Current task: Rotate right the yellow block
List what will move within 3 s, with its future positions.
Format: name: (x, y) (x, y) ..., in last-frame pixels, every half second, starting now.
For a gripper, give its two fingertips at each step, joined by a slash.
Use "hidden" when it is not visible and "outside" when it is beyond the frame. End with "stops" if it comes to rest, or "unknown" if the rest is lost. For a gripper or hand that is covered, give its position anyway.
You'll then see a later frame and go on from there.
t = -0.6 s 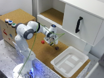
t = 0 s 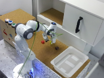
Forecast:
gripper: (52, 41)/(52, 40) (51, 41)/(52, 40) (50, 42)/(51, 41) (51, 42)/(53, 41) (50, 41)/(53, 38) (49, 39)/(51, 35) (50, 33)/(47, 30)

